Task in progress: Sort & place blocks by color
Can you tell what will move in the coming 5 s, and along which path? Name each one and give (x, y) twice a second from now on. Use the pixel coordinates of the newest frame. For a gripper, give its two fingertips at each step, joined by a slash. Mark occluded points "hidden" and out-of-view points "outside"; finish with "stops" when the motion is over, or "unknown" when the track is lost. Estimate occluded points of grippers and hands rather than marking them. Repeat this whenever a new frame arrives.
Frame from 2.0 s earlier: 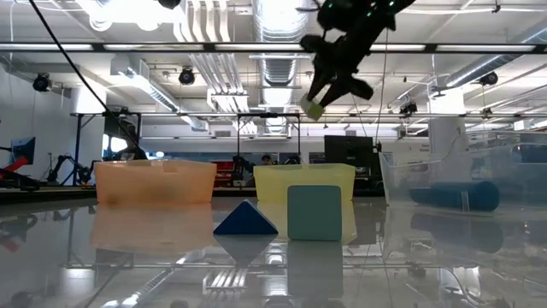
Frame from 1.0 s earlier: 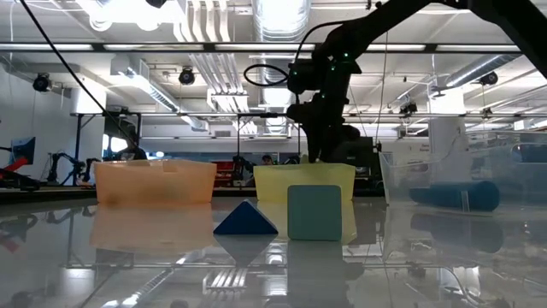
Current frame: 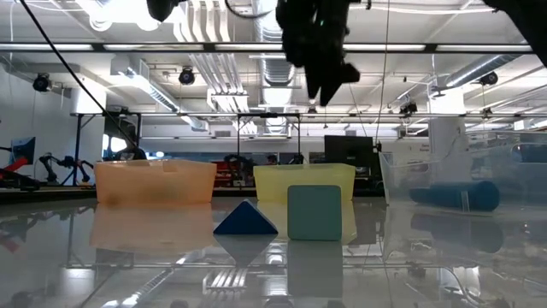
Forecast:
blue triangular block: (245, 221) (245, 221) (245, 221) (245, 221) (245, 221) (245, 221) (245, 221) (245, 221) (247, 220) (238, 140) (262, 35)
robot's left gripper: outside (218, 3)/outside (225, 15)/outside (206, 22)/outside (225, 68)/(210, 35) (243, 146)/(234, 131) (256, 198)/(249, 194) (252, 215)/(246, 212) (244, 222)/(242, 221) (241, 151)/(238, 144) outside
robot's right gripper: (313, 98)/(322, 106) (352, 20)/(363, 36) (371, 10)/(377, 30) (357, 0)/(358, 26) (357, 6)/(359, 31) (360, 12)/(361, 36) (364, 21)/(364, 44) (364, 21)/(364, 44) (364, 21)/(364, 44) (354, 5)/(353, 29) outside

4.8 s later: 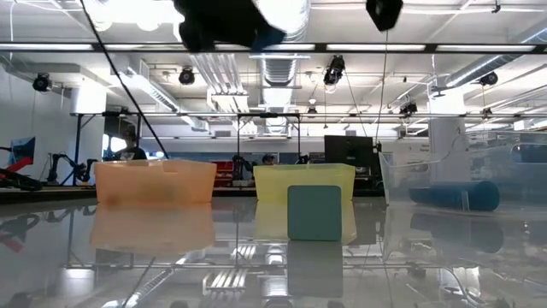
blue triangular block: (262, 35) hidden hidden hidden hidden hidden hidden hidden (485, 147) (482, 196) (482, 196)
robot's left gripper: (263, 46)/(266, 34) outside outside outside outside outside outside outside outside outside outside
robot's right gripper: outside outside outside outside outside outside outside (468, 129)/(472, 133) (473, 150)/(479, 155) (455, 133)/(464, 142) (404, 58)/(410, 74)

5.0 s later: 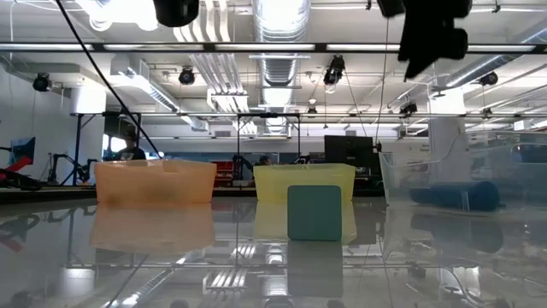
teal cube: (315, 213) (315, 213) (315, 213) (315, 213) (315, 213) (315, 213) (311, 213) (292, 210) (252, 188) (197, 92) (163, 133)
robot's left gripper: outside outside (267, 17)/outside (282, 155)/(347, 130) (267, 180)/(332, 158) (268, 176)/(337, 150) (281, 196)/(351, 170) (261, 228)/(322, 212) (244, 205)/(274, 199) (196, 105)/(207, 99) (144, 144)/(152, 143)
robot's right gripper: (404, 58)/(410, 74) (401, 15)/(402, 33) (398, 17)/(399, 34) (399, 19)/(399, 35) (399, 20)/(399, 35) (399, 20)/(399, 35) (399, 20)/(400, 35) (400, 21)/(400, 35) (396, 18)/(398, 33) (354, 23)/(360, 35) (335, 40)/(340, 46)

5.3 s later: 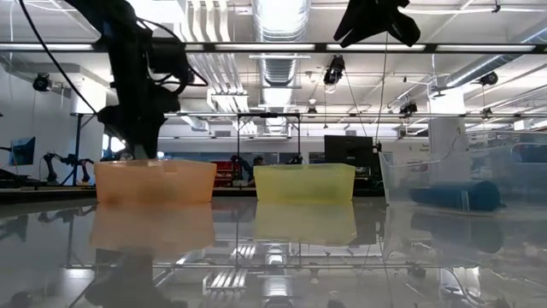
yellow-green block: hidden hidden hidden hidden hidden hidden hidden hidden (542, 142) (509, 113) (453, 66)
robot's left gripper: (142, 157)/(149, 156) (141, 164)/(152, 164) (152, 155)/(165, 153) (191, 92)/(202, 81) (190, 63)/(199, 49) (192, 66)/(202, 52) (195, 74)/(205, 61) (197, 70)/(207, 56) (199, 66)/(209, 52) (200, 65)/(209, 50) (202, 59)/(211, 44)
robot's right gripper: (336, 41)/(340, 46) (335, 41)/(341, 47) (340, 28)/(346, 36) outside outside outside outside outside outside outside (482, 52)/(485, 59)

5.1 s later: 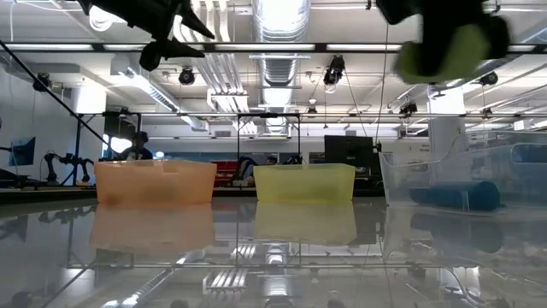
yellow-green block: (442, 56) (327, 98) (296, 133) (298, 166) hidden hidden hidden hidden hidden hidden hidden
robot's right gripper: (434, 63)/(437, 68) (323, 105)/(326, 107) (291, 138)/(293, 139) (292, 170)/(294, 171) (291, 173)/(294, 175) (291, 134)/(296, 139) (327, 60)/(332, 68) outside/(419, 9) outside outside outside

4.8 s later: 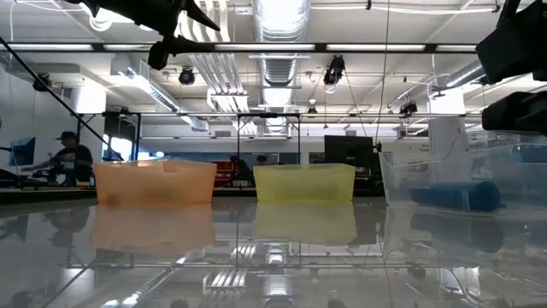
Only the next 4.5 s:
clear plastic bin: (472, 175) (472, 174) (476, 171) (482, 170) (485, 173) (489, 175) (487, 168) (485, 160) (489, 170) (491, 175)
blue cylinder block: (456, 196) (456, 195) (465, 193) (480, 192) (484, 195) (488, 197) (485, 191) (482, 186) (491, 194) (494, 197)

